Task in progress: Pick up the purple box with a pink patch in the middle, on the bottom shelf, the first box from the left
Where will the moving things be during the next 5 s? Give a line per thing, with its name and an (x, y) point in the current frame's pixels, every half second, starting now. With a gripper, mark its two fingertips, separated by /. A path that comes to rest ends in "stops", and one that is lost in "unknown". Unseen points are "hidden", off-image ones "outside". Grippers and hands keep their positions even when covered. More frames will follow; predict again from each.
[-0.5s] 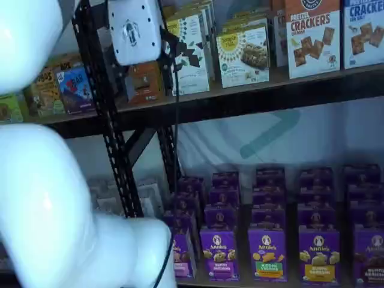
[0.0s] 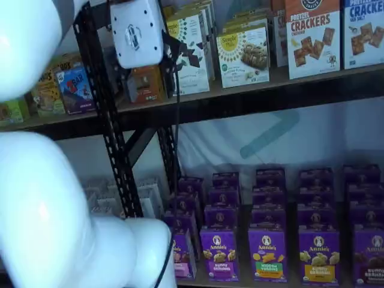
gripper: (134, 96)/(168, 91) (145, 110)/(178, 104) (151, 128)/(183, 126) (160, 145)/(190, 145) (164, 164)/(193, 163) (167, 180)/(194, 179) (164, 195)/(190, 195) (162, 206)/(187, 207) (165, 217)/(189, 218) (165, 224)/(188, 224) (164, 227)/(186, 226)

